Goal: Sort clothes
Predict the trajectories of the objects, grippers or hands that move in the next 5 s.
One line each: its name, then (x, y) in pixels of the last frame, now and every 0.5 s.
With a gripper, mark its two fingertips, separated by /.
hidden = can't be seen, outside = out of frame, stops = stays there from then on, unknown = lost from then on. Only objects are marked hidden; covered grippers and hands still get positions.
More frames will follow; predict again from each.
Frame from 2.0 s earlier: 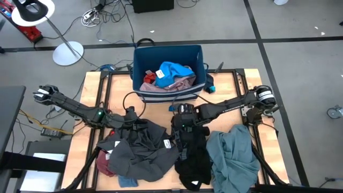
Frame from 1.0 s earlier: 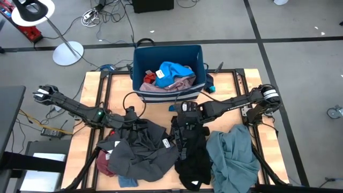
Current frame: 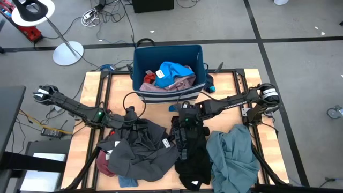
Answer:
black patterned underwear: (178, 139) (176, 135) (167, 119) (160, 93) (160, 66) (165, 68) (171, 78) stops
robot's left gripper: (147, 123)/(148, 127) (147, 123)/(148, 127) (147, 123)/(148, 127) (147, 122)/(148, 126) (147, 122)/(148, 126) (147, 121)/(148, 125) (147, 121)/(148, 125) (148, 121)/(148, 125) (144, 124)/(145, 129) (147, 129)/(146, 133) (150, 135)/(149, 139)
robot's right gripper: (186, 129)/(187, 124) (184, 127)/(184, 126) (175, 112)/(175, 112) (166, 82)/(166, 82) (170, 47)/(170, 47) (172, 58)/(173, 57) (173, 65)/(178, 60) (190, 74)/(195, 68) (203, 102)/(207, 96) (197, 126)/(200, 120) (195, 136)/(197, 129)

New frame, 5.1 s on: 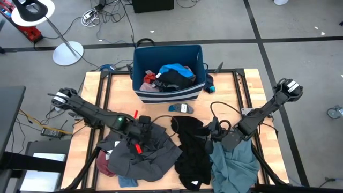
dark gray shirt: (142, 151) (142, 151) (143, 150) (143, 149) (151, 140) (165, 110) (168, 83) (153, 68) (147, 66) (150, 72) (153, 77)
maroon underwear: (111, 161) (111, 161) (112, 160) (113, 160) (119, 152) (129, 141) stops
gray sock with blue toe: (181, 108) (181, 108) (181, 108) (181, 108) (181, 108) hidden (192, 108) stops
robot's left gripper: (151, 136)/(150, 140) (150, 136)/(149, 140) (149, 136)/(149, 137) (158, 130)/(158, 130) (169, 109)/(169, 109) (167, 72)/(167, 72) (157, 18)/(157, 18) outside (170, 10)/(170, 10) (160, 59)/(160, 59) (162, 75)/(162, 75)

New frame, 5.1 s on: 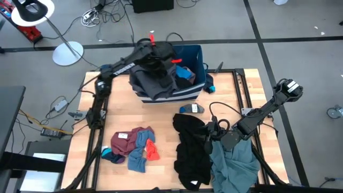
black patterned underwear: (174, 81) (174, 82) (187, 82) stops
dark gray shirt: (154, 78) (159, 79) (171, 80) (170, 79) stops
blue striped fabric bin: (169, 73) (169, 73) (183, 73) (181, 73) stops
robot's left gripper: (164, 77)/(164, 77) (172, 85)/(172, 85) (186, 83)/(187, 84) (180, 82)/(182, 85) (176, 73)/(178, 77) (169, 77)/(170, 81) (159, 103)/(160, 107) (146, 120)/(147, 123) (139, 129)/(140, 132) (140, 135)/(141, 137) (143, 138)/(144, 140)
robot's right gripper: (194, 135)/(196, 129) (194, 135)/(196, 129) (194, 135)/(196, 129) (194, 136)/(196, 130) (194, 136)/(196, 130) (194, 136)/(196, 130) (194, 138)/(196, 132) (196, 142)/(197, 136) stops

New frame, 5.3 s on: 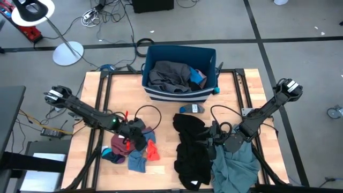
slate blue underwear: (145, 139) (145, 139) (146, 139) (146, 138) (147, 134) (155, 109) (168, 74) (181, 61) (184, 77) stops
robot's left gripper: (146, 139)/(146, 139) (147, 136)/(147, 136) (145, 134)/(147, 140) (143, 138)/(143, 141) (145, 130)/(145, 130) (153, 105)/(153, 105) (166, 66)/(166, 66) (179, 56)/(180, 56) (179, 60)/(182, 64) (166, 77)/(168, 82) (145, 100)/(146, 105)

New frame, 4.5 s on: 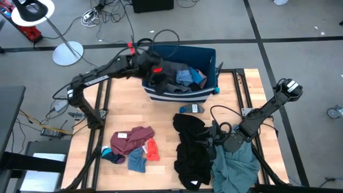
maroon underwear: (130, 140) (130, 140) (130, 140) (130, 140) (131, 140) (135, 133) (141, 116) (148, 99) (166, 75) (189, 65) (190, 74)
robot's left gripper: (166, 77)/(168, 82) (145, 100)/(146, 105) (131, 125)/(134, 129) (133, 135)/(135, 138) (135, 138)/(137, 142) (137, 139)/(137, 139) (134, 126)/(135, 127) (139, 100)/(139, 100) (159, 65)/(159, 66) (186, 58)/(186, 59) (185, 65)/(187, 66)

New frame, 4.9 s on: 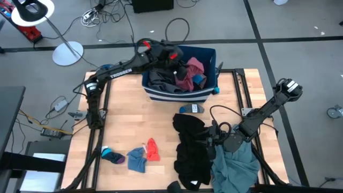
maroon underwear: (189, 73) (192, 77) (195, 78) stops
black shirt: (192, 153) (192, 153) (192, 153) (192, 153) (192, 153) (192, 153) (192, 153) (190, 154) (183, 145) (168, 114) (166, 88)
robot's left gripper: (187, 64)/(188, 65) (182, 66)/(185, 69) (168, 80)/(170, 84) (151, 101)/(152, 107) (142, 120)/(143, 125) (141, 122)/(141, 126) (140, 127)/(140, 132) (139, 128)/(139, 133) (140, 124)/(140, 129) stops
robot's right gripper: (196, 141)/(197, 135) (196, 141)/(197, 135) (196, 141)/(197, 135) (196, 141)/(197, 135) (194, 139)/(196, 133) (195, 147)/(198, 142) (194, 140)/(197, 136) (193, 143)/(193, 142) (185, 133)/(185, 133) (176, 107)/(176, 107) (172, 68)/(172, 68)

